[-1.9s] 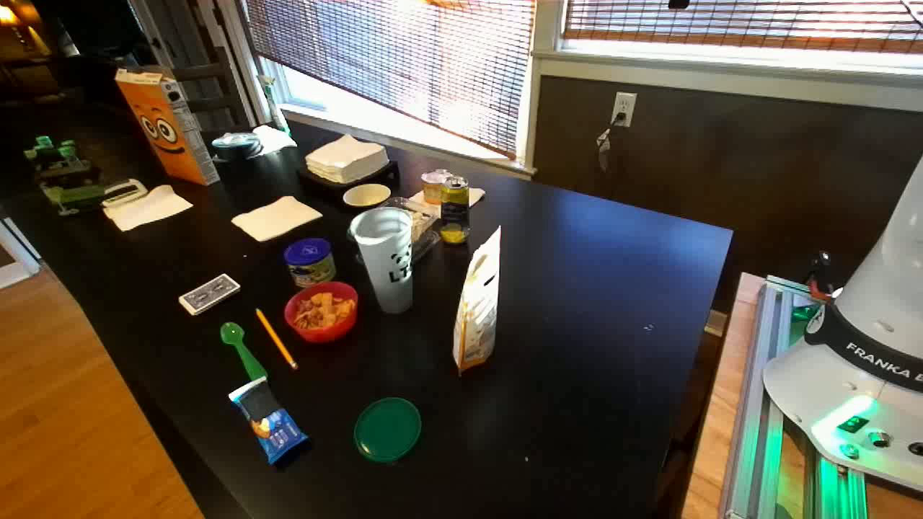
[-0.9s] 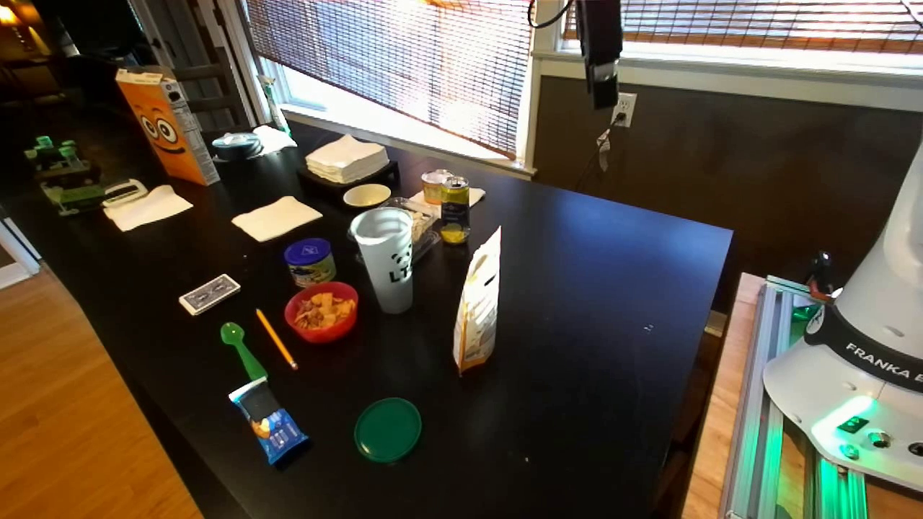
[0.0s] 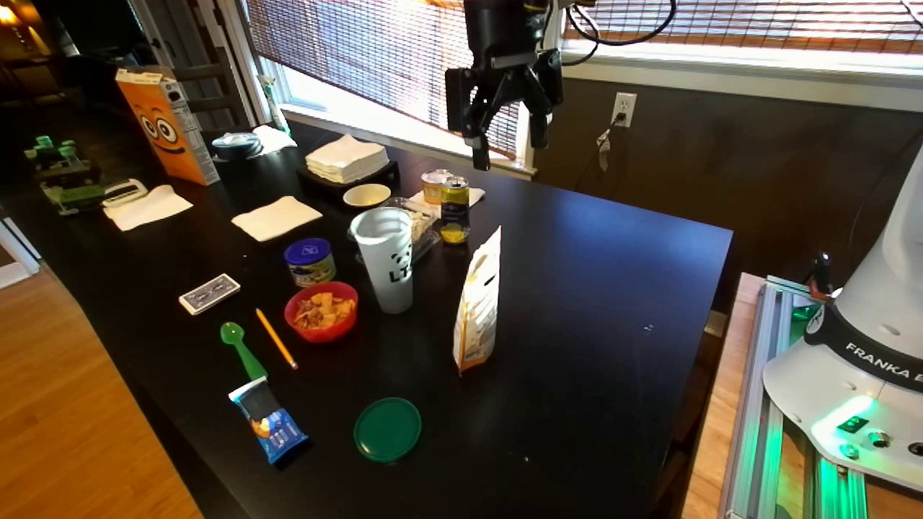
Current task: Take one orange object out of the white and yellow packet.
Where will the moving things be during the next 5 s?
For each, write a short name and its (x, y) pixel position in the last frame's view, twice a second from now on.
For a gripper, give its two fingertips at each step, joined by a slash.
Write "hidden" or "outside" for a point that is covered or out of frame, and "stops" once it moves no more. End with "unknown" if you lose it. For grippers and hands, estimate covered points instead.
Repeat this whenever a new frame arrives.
gripper: (537, 147)/(485, 167) (553, 177)/(492, 200) (563, 153)/(506, 182) (553, 198)/(484, 217) (521, 239)/(468, 240) (500, 255)/(487, 253) (496, 252)/(496, 252) (489, 255)/(489, 255) (485, 255)/(485, 255) stops

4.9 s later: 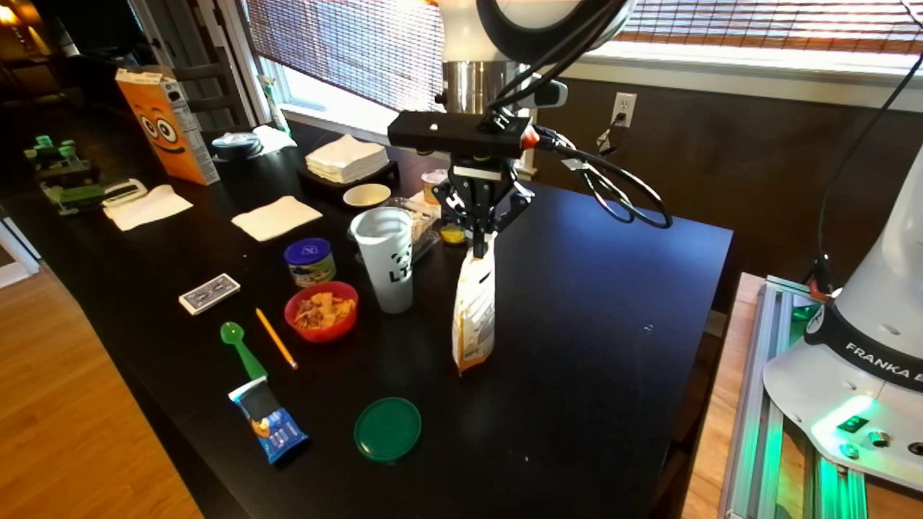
gripper: (481, 254)/(480, 254) (471, 246)/(470, 246) (470, 246)/(470, 246) (471, 245)/(470, 245) (470, 246)/(470, 246) (474, 251)/(473, 251) (474, 255)/(474, 255) (474, 259)/(474, 259) (474, 259)/(473, 259) (460, 248)/(459, 248) (455, 245)/(455, 245)

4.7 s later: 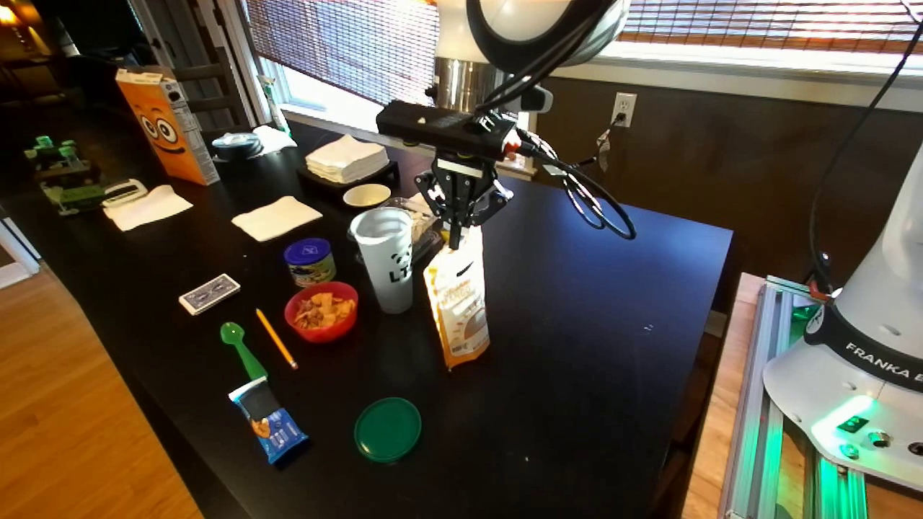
gripper: (457, 246)/(456, 246) (454, 241)/(454, 241) (455, 238)/(455, 238) (457, 241)/(457, 241) (460, 245)/(460, 245) (462, 250)/(459, 249) (477, 253)/(444, 243) (490, 256)/(436, 241) (476, 259)/(449, 251) (480, 264)/(447, 255) (474, 268)/(447, 263)

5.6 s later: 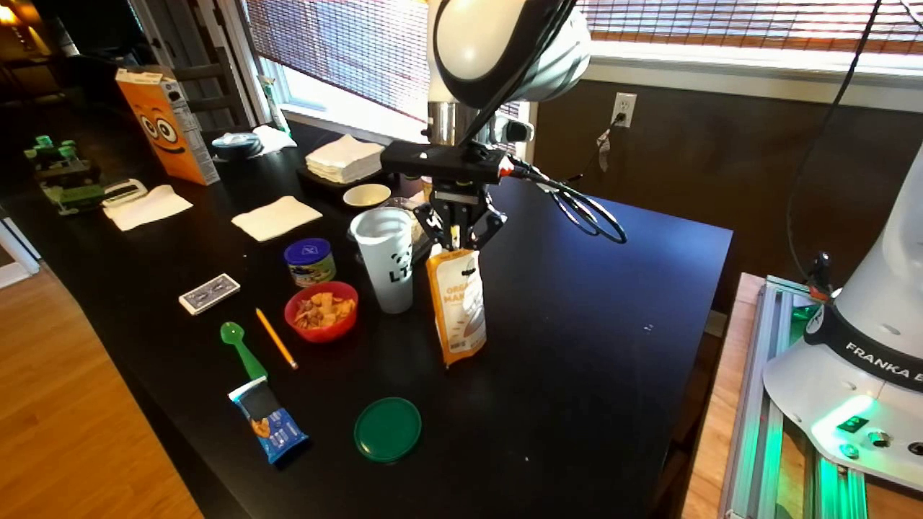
orange dried mango slice: hidden hidden hidden (476, 213) (519, 206) (556, 204) (550, 229) (536, 249) (536, 266) (536, 281) (535, 288)
gripper: (461, 272)/(455, 271) (460, 255)/(454, 254) (466, 227)/(460, 226) (475, 198)/(469, 197) (516, 171)/(509, 172) (558, 185)/(552, 187) (556, 218)/(553, 221) (537, 240)/(536, 243) (549, 250)/(541, 265) (555, 226)/(538, 258) (574, 200)/(551, 232)

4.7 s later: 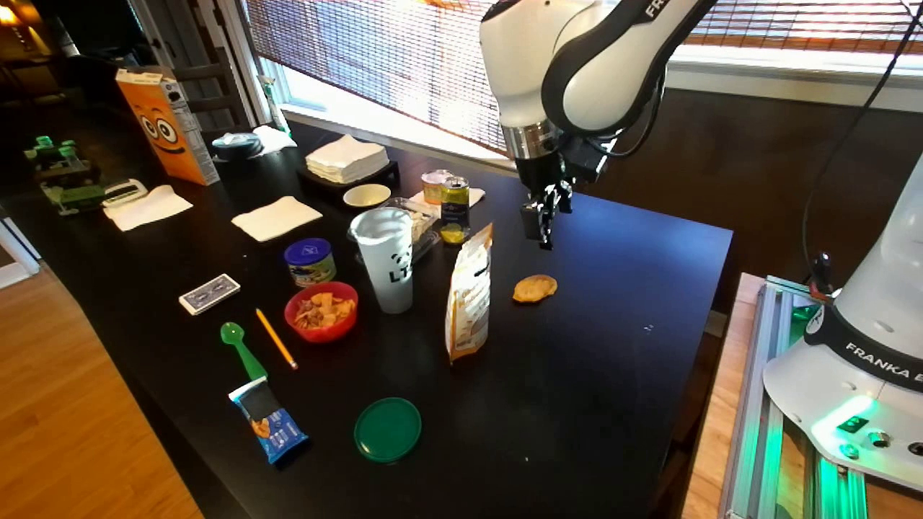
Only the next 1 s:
gripper: (564, 212)/(546, 246) (571, 183)/(548, 213) (580, 156)/(551, 182)

